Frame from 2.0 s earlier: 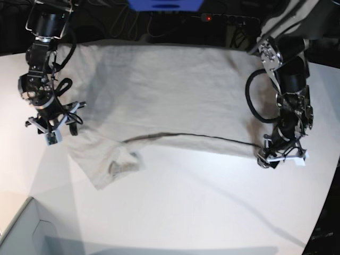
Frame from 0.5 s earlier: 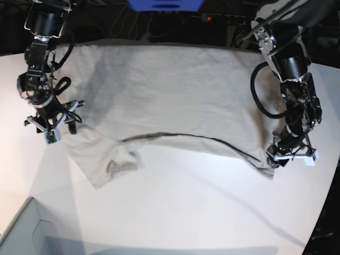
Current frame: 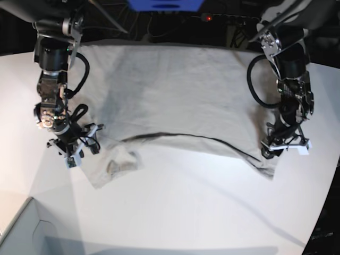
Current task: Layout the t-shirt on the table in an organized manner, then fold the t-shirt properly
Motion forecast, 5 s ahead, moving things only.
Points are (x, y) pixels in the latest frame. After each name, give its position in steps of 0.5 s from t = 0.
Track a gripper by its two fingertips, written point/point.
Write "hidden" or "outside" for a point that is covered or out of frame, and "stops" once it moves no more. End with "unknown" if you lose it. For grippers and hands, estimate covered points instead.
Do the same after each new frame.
light grey t-shirt: (171, 99) (174, 99) (174, 99) (174, 99) (174, 99) (174, 99) (175, 101) (175, 101) (174, 104) (173, 109) (172, 112)
robot's left gripper: (275, 139)/(267, 149) (287, 130)/(279, 141) (288, 132)/(280, 142) (288, 132)/(280, 142) (288, 131)/(279, 142) (288, 131)/(279, 141) (288, 130)/(280, 141) (288, 130)/(279, 140) (288, 131)/(279, 142) (277, 162)/(267, 172) (287, 156)/(274, 165)
robot's right gripper: (97, 150)/(84, 154) (72, 142)/(60, 143) (134, 133)/(120, 145) (158, 130)/(148, 144) (169, 133)/(159, 147) (164, 146)/(164, 147) (147, 168)/(137, 176) (110, 147)/(110, 148) (109, 129)/(109, 129) (103, 162)/(103, 162) (87, 181)/(87, 181)

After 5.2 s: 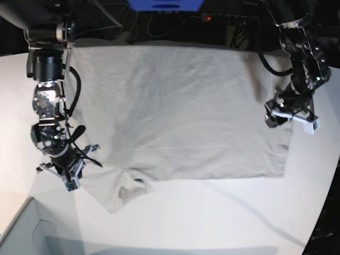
light grey t-shirt: (172, 113) (171, 114) (172, 119) (172, 124) (173, 127) (173, 133) (173, 135) stops
robot's left gripper: (283, 118)/(270, 126) (279, 111)/(268, 119) (280, 142)/(269, 150) (278, 173)/(266, 182) (292, 105)/(281, 114) (293, 118)/(283, 126) (283, 139)/(272, 148) (307, 96)/(298, 106) (306, 75)/(295, 84) (297, 76)/(297, 77) (299, 77)/(298, 77)
robot's right gripper: (81, 176)/(81, 176) (92, 124)/(92, 124) (97, 146)/(96, 146) (87, 157)/(86, 157) (79, 113)/(79, 113) (91, 121)/(90, 121) (89, 134)/(88, 134) (82, 120)/(81, 120) (90, 84)/(90, 85) (95, 65)/(81, 69) (87, 52)/(70, 54)

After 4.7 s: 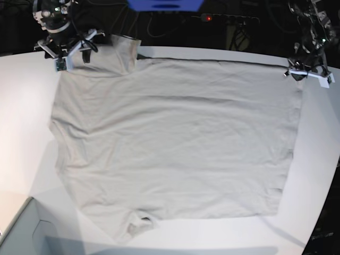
light grey t-shirt: (173, 137) (173, 137) (173, 137) (174, 139) (176, 146) (176, 159) (176, 163) stops
robot's left gripper: (297, 76)/(297, 77) (299, 77)/(298, 77) (299, 76)/(298, 77) (305, 85)/(304, 85) (314, 95)/(313, 96) (312, 134)/(312, 134) (306, 146)/(306, 147) (307, 149)/(306, 149) (307, 143)/(299, 151) (310, 123)/(295, 137) (306, 122)/(292, 137)
robot's right gripper: (87, 61)/(69, 63) (88, 52)/(71, 54) (84, 58)/(83, 58) (72, 65)/(72, 65) (69, 94)/(68, 94) (71, 120)/(70, 120) (76, 147)/(76, 147) (87, 154)/(87, 154) (87, 151)/(78, 153) (67, 131)/(53, 133) (67, 118)/(52, 121)

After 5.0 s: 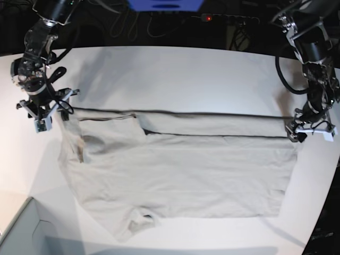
light grey t-shirt: (176, 165) (174, 170) (172, 175) (171, 172) (171, 155) (170, 139) (172, 125) (171, 120) stops
robot's left gripper: (306, 122)/(292, 137) (296, 126)/(295, 126) (303, 138)/(302, 139) (303, 152)/(302, 153) (304, 140)/(303, 140) (302, 101)/(302, 101) (302, 82)/(302, 82) (303, 80)/(302, 81) (303, 80)/(302, 80) (297, 77)/(296, 77) (301, 71)/(294, 77)
robot's right gripper: (67, 118)/(52, 121) (66, 115)/(53, 116) (47, 129)/(45, 129) (37, 152)/(36, 153) (33, 143)/(31, 143) (48, 87)/(46, 88) (53, 71)/(51, 72) (54, 63)/(52, 63) (52, 62)/(50, 62) (52, 60)/(50, 60) (55, 58)/(43, 60)

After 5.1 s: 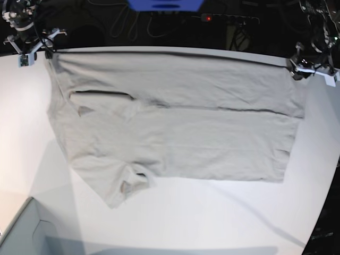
light grey t-shirt: (170, 118) (170, 118) (170, 118) (170, 118) (170, 118) (170, 117) (170, 114) (169, 108) (169, 100) stops
robot's left gripper: (303, 71)/(295, 77) (322, 101)/(314, 109) (313, 155)/(298, 166) (300, 155)/(285, 163) (296, 149)/(280, 155) (288, 149)/(288, 150) (289, 148)/(288, 148) (290, 151)/(289, 152) (298, 131)/(298, 131) (295, 116)/(292, 118) (313, 135)/(304, 140)
robot's right gripper: (50, 57)/(37, 58) (43, 119)/(24, 119) (69, 166)/(53, 166) (76, 160)/(61, 157) (78, 152)/(74, 152) (77, 152)/(76, 152) (73, 150)/(72, 150) (56, 148)/(54, 148) (61, 119)/(60, 119) (63, 112)/(61, 112) (64, 121)/(51, 122)

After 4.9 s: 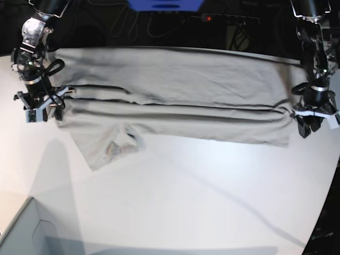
light grey t-shirt: (169, 98) (169, 98) (169, 98) (169, 98) (170, 98) (170, 98) (170, 99) (171, 103) (172, 109) (172, 113) (173, 112)
robot's left gripper: (312, 129)/(303, 134) (307, 141)/(299, 148) (292, 146)/(283, 150) (291, 142)/(282, 147) (287, 143)/(287, 143) (287, 143)/(286, 143) (287, 143)/(286, 143) (287, 143)/(287, 144) (293, 160)/(292, 160) (296, 170)/(295, 171) (298, 185)/(297, 186)
robot's right gripper: (61, 118)/(48, 119) (62, 140)/(48, 140) (59, 150)/(45, 150) (65, 156)/(51, 157) (85, 156)/(72, 159) (79, 143)/(67, 145) (86, 143)/(74, 144) (86, 147)/(85, 148) (78, 176)/(77, 176) (65, 181)/(64, 181) (67, 161)/(66, 161)

